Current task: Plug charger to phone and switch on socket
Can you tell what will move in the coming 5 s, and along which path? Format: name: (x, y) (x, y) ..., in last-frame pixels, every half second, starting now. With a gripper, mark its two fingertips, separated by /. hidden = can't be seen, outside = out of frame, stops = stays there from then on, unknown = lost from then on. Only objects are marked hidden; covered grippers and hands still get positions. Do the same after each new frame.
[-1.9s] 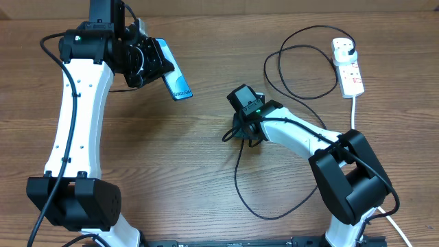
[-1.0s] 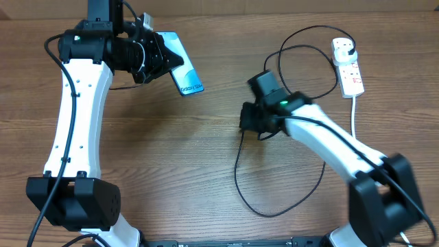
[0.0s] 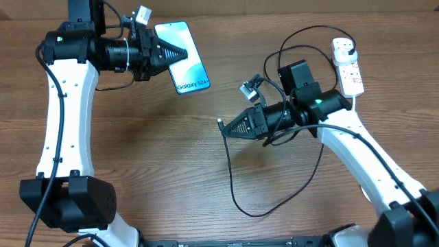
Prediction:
Galaxy S24+ phone: (182, 58) (185, 64) (199, 68) stops
black charger cable plug: (221, 125) (221, 129) (219, 127) (217, 124) (215, 120) (214, 114) (213, 113) stops
robot's left gripper: (184, 55)/(184, 55) (188, 62)/(188, 62) (200, 66)/(200, 65) (203, 65)/(203, 65) stops
robot's right gripper: (224, 134)/(224, 134) (224, 140)/(224, 140) (223, 139)/(223, 139) (220, 135)/(220, 135) (219, 132)/(219, 132) (217, 126)/(217, 126) (216, 125)/(216, 125) stops

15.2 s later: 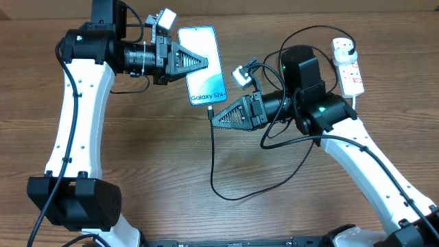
Galaxy S24+ phone: (202, 66) (191, 64) (169, 61) (143, 69) (163, 85) (172, 98) (171, 96) (151, 87) (130, 91) (126, 93) (126, 92)
black charger cable plug: (211, 112) (201, 110) (184, 105) stops
robot's left gripper: (205, 63)/(205, 63) (205, 62)/(205, 62) (169, 60)/(170, 60) (141, 70)/(141, 70) (164, 87)/(164, 87) (177, 101)/(177, 101) (178, 105)/(178, 105) (147, 83)/(147, 83) (129, 92)/(130, 92) stops
robot's right gripper: (214, 123)/(214, 123) (215, 123)/(215, 123) (225, 118)/(229, 120) (232, 110)/(247, 115) (236, 112)/(254, 117) (237, 114)/(255, 119) (236, 113)/(254, 118) (208, 112)/(226, 114) (184, 111)/(201, 108) (180, 100)/(193, 97) (180, 109)/(189, 107)

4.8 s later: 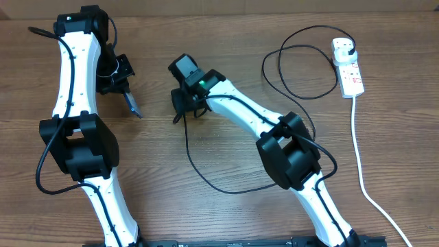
Galaxy S24+ phone: (126, 93) (126, 92) (126, 92) (126, 92) (127, 91) (159, 73) (169, 56) (178, 45) (183, 46) stops
black charger cable plug: (183, 105) (183, 105) (183, 105) (183, 105) (184, 110) (191, 99) (197, 98) (197, 95) (192, 90) stops
robot's left gripper: (127, 92)/(127, 92) (127, 92)/(127, 92) (127, 91)/(127, 91) (127, 91)/(127, 91) (127, 90)/(127, 90) (165, 71)/(165, 71) (177, 50)/(177, 50) (179, 42)/(179, 42) (186, 43)/(186, 43) stops
robot's right gripper: (178, 105)/(188, 103) (181, 107)/(189, 105) (181, 108)/(187, 106) (183, 108)/(185, 107) (185, 111)/(185, 111) (197, 97)/(197, 97) (209, 111)/(209, 111) (200, 104)/(200, 104) (195, 95)/(195, 95) stops

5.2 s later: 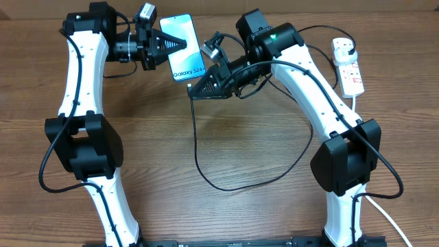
Galaxy S24+ phone: (182, 47) (182, 49) (182, 49) (182, 49) (173, 51) (144, 68) (143, 71) (143, 71) (147, 71) (154, 71) (156, 70)
black charger cable plug: (190, 90) (189, 89) (194, 87) (200, 85) (211, 89) (228, 102) (241, 132) (251, 138) stops
robot's left gripper: (185, 45)/(185, 45) (185, 47)/(185, 47) (185, 47)/(185, 47) (185, 47)/(185, 47) (170, 40)/(170, 40) (145, 69)/(145, 69) (145, 71)/(145, 71) (145, 71)/(145, 71) (148, 71)/(148, 71) (156, 70)/(156, 70) (157, 70)/(157, 70)
robot's right gripper: (193, 97)/(193, 97) (193, 96)/(193, 96) (193, 96)/(193, 96) (194, 95)/(194, 95) (212, 97)/(212, 97) (226, 105)/(226, 105) (245, 138)/(245, 138) (245, 142)/(254, 142) (246, 146)/(260, 147) (242, 137)/(274, 140) (246, 125)/(279, 130)

